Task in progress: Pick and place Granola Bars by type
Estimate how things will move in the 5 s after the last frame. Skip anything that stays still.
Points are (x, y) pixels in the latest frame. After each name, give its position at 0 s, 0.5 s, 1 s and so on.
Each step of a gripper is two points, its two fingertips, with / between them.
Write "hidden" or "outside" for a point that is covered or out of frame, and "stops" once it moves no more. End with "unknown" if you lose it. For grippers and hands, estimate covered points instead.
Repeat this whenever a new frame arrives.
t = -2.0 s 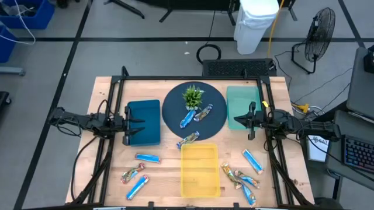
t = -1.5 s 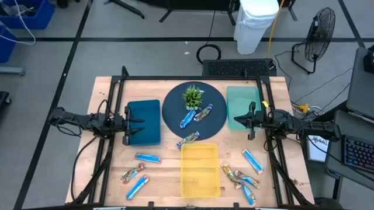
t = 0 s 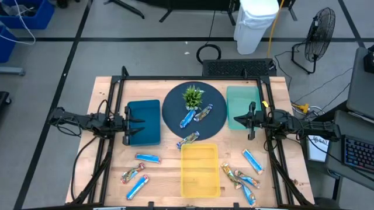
robot's right gripper: (234, 118)/(234, 118) (234, 118)/(234, 118) (234, 117)/(234, 117) (234, 115)/(234, 115) (234, 115)/(234, 115) (235, 113)/(235, 113) (237, 111)/(237, 111) (233, 132)/(233, 132) (243, 151)/(243, 151) (248, 158)/(250, 155) (248, 158)/(252, 152)

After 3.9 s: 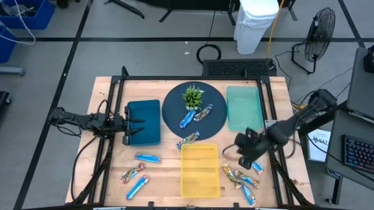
blue granola bar: (253, 162) (253, 162) (253, 162) (252, 162) (248, 160) (245, 145) (244, 122) (243, 98) (250, 93) (241, 101) (240, 100)
robot's right gripper: (238, 151)/(238, 151) (247, 158)/(248, 156) (248, 157)/(253, 152) (246, 159)/(247, 158) (243, 156)/(243, 156) (236, 133)/(236, 133) (236, 111)/(236, 111) (241, 93)/(241, 93) (254, 89)/(254, 89) (240, 95)/(240, 95) (240, 94)/(240, 94)

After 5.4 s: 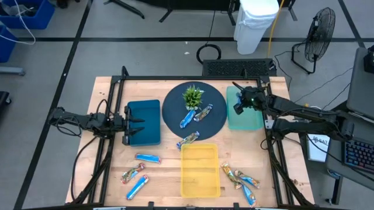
brown and blue granola bar: (247, 179) (247, 179) (247, 179) (247, 179) (247, 179) (248, 179) (250, 176) (253, 174) (255, 172) hidden hidden
blue granola bar: (248, 193) (248, 193) (248, 193) (248, 193) (248, 193) (248, 192) (248, 187) (248, 182) (248, 178) stops
robot's right gripper: (239, 94)/(240, 94) (240, 92)/(242, 90) (240, 92)/(243, 89) (222, 116)/(222, 113) (234, 167)/(233, 165) (235, 193)/(235, 193) (239, 188)/(239, 188) (243, 161)/(243, 161) (242, 155)/(242, 155) (234, 168)/(235, 161) (236, 169)/(237, 163)

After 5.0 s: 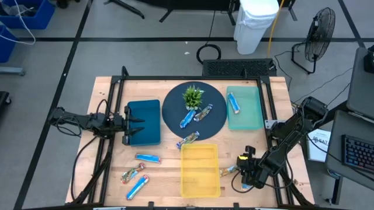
brown patterned granola bar: (232, 170) (232, 168) (233, 167) (233, 167) (232, 166) (231, 156) (230, 159) (227, 177) (233, 152) (240, 116) (250, 83)
robot's right gripper: (236, 169)/(237, 163) (237, 169)/(237, 165) (237, 167)/(237, 167) (237, 167)/(237, 167) (235, 165)/(235, 165) (237, 154)/(237, 154) (237, 156)/(237, 156) (233, 174)/(233, 174) (232, 148)/(232, 148) (244, 102)/(244, 102) (254, 90)/(254, 90)

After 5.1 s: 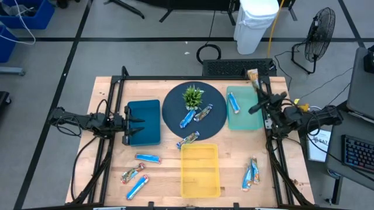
brown patterned granola bar: (254, 80) (262, 70) (258, 74) (235, 99) (231, 101) (239, 87) (245, 94) (246, 97) (244, 103) stops
robot's right gripper: (259, 87)/(259, 87) (270, 78)/(270, 78) (272, 76)/(272, 76) (247, 99)/(247, 99) (223, 100)/(223, 100) (247, 88)/(247, 88) (254, 98)/(254, 98) (252, 98)/(252, 98) (251, 99)/(251, 99) (240, 103)/(242, 102) (225, 135)/(225, 135)

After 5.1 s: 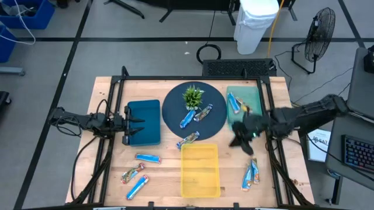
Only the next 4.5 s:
brown and blue granola bar: (255, 170) (254, 170) (254, 170) (254, 170) hidden (250, 164) (249, 165) (248, 166) (244, 165) (236, 159)
blue granola bar: (248, 178) (246, 177) (245, 175) (241, 172) (233, 166) stops
robot's right gripper: (229, 146)/(229, 146) (255, 171)/(255, 171) (261, 182)/(261, 182) (245, 176)/(245, 176) (236, 167)/(236, 167) (245, 171)/(246, 167) (246, 174)/(247, 169) (246, 175)/(247, 173) (239, 173)/(239, 172) (231, 164)/(231, 163)

